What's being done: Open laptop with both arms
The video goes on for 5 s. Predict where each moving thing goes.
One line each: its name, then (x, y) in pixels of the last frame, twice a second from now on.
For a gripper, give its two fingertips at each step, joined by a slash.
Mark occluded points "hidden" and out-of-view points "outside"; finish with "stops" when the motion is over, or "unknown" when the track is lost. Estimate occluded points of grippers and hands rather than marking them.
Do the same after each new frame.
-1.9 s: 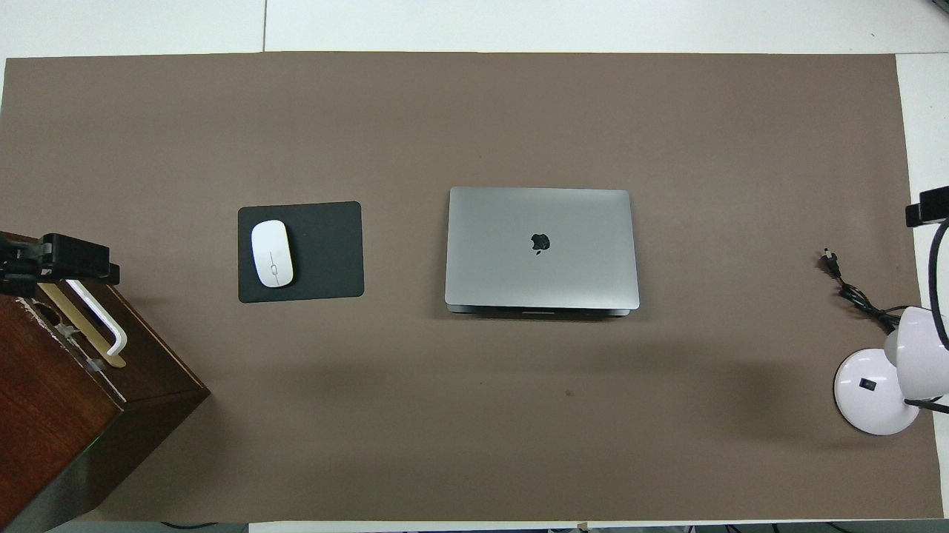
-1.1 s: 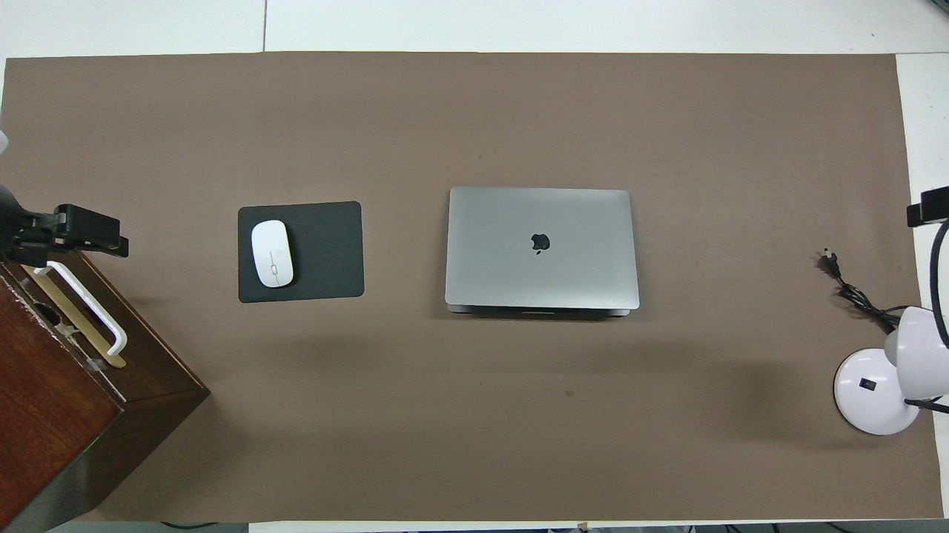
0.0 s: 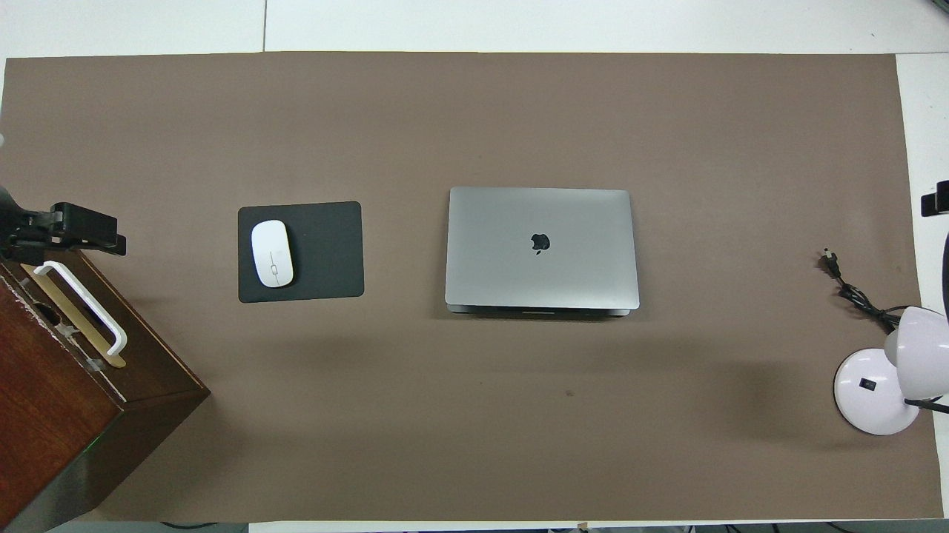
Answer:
robot's left gripper: (118, 246)/(41, 256) (117, 246)/(41, 256) (116, 245)/(40, 256) (119, 246)/(47, 256) (132, 281)/(128, 283) (209, 315)/(208, 316) (303, 319)/(302, 320) (339, 315)/(339, 316) (382, 318)/(382, 319) (390, 299)/(391, 300) (425, 309)/(425, 309)
robot's right gripper: outside/(931, 205) outside/(924, 166) outside/(883, 128) (889, 101)/(816, 93) (839, 103)/(777, 82) (781, 112)/(737, 71) (685, 131)/(659, 82) (644, 170)/(634, 118) (604, 208)/(597, 158) (599, 249)/(593, 201) (581, 282)/(576, 235)

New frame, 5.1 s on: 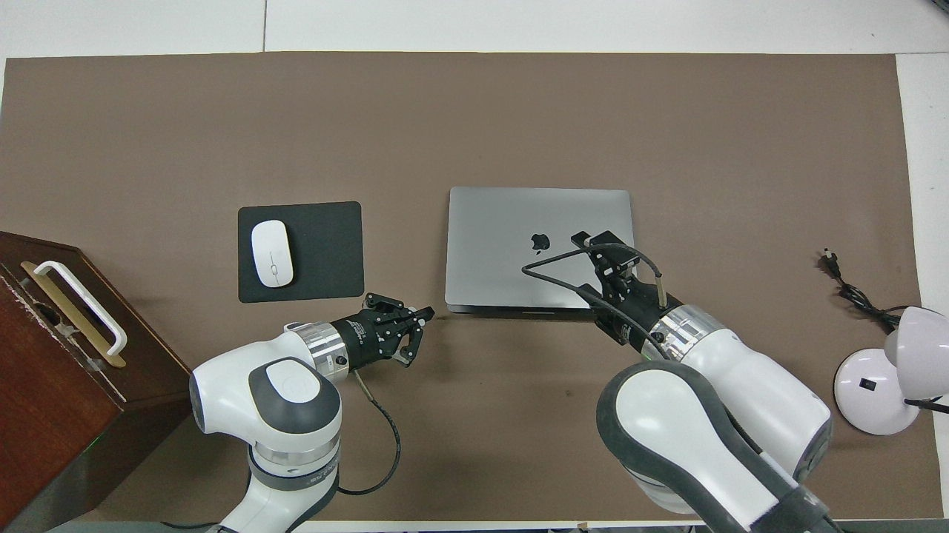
robot's left gripper: (430, 309)/(430, 309) (449, 308)/(449, 308) (457, 298)/(457, 299) stops
robot's right gripper: (580, 285)/(575, 238) (586, 302)/(582, 256) (592, 308)/(588, 262) (593, 312)/(589, 266) (590, 318)/(586, 272) (588, 320)/(583, 275) (588, 320)/(583, 275) (586, 316)/(580, 271) (589, 308)/(584, 262) (592, 299)/(587, 253) (588, 289)/(583, 243)

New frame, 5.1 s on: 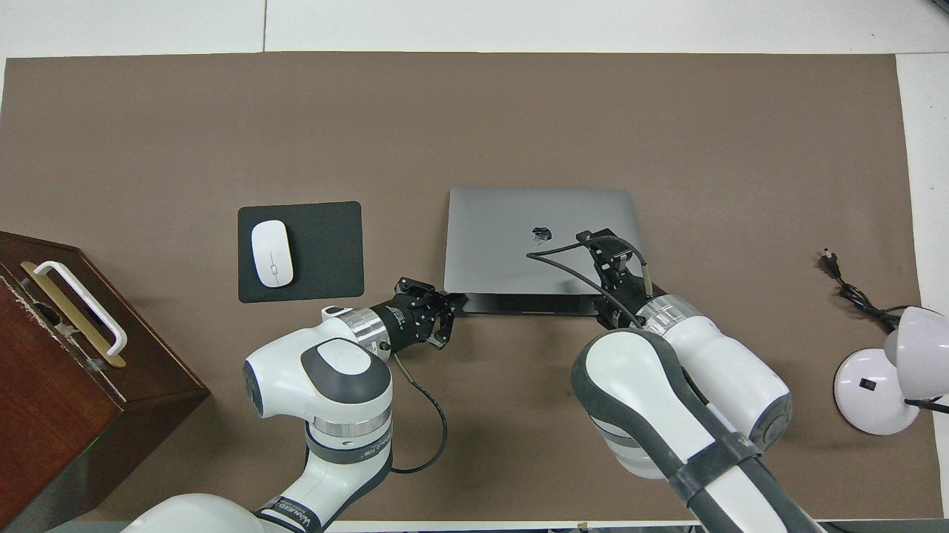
silver laptop: (541, 252) (541, 251) (541, 250) (541, 250) (541, 249) (541, 240) (542, 233) (544, 225) stops
robot's right gripper: (585, 283)/(581, 236) (577, 262)/(573, 215) (574, 237)/(572, 187) (575, 209)/(575, 157) (581, 190)/(580, 137) (595, 175)/(593, 121) (609, 164)/(608, 109) (626, 149)/(625, 93) (629, 140)/(628, 84) (642, 139)/(639, 82) (678, 152)/(671, 89)

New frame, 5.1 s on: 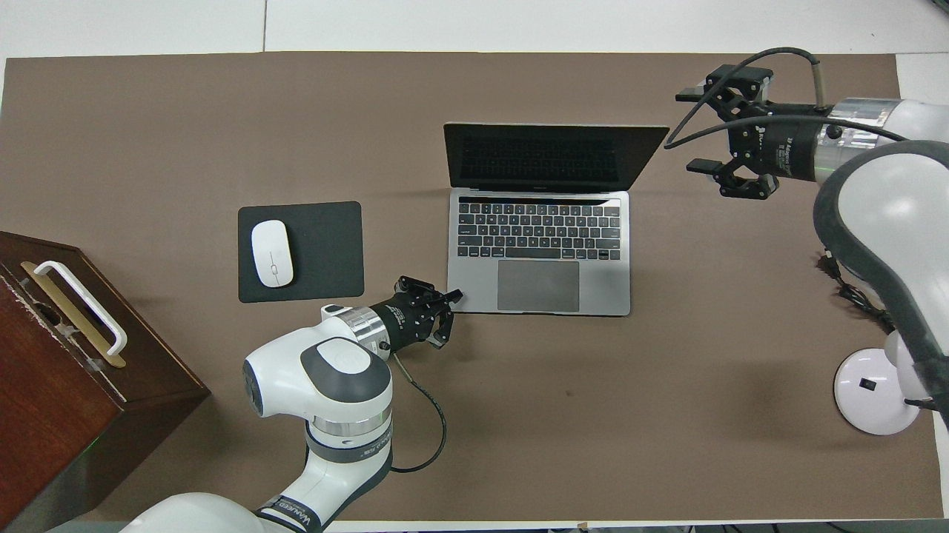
robot's left gripper: (458, 292)/(458, 292) (429, 240)/(429, 240) (379, 193)/(380, 193) (325, 154)/(325, 154) (271, 142)/(271, 142) (205, 164)/(205, 164) (140, 241)/(139, 241) (112, 291)/(109, 292) (150, 266)/(108, 284) (151, 235)/(80, 261) (137, 231)/(65, 255)
robot's right gripper: (689, 159)/(679, 96) (767, 178)/(737, 119) (887, 171)/(828, 135) outside/(910, 214) outside/(933, 236) outside/(931, 237) outside/(929, 238) outside/(929, 241) outside/(918, 247) stops

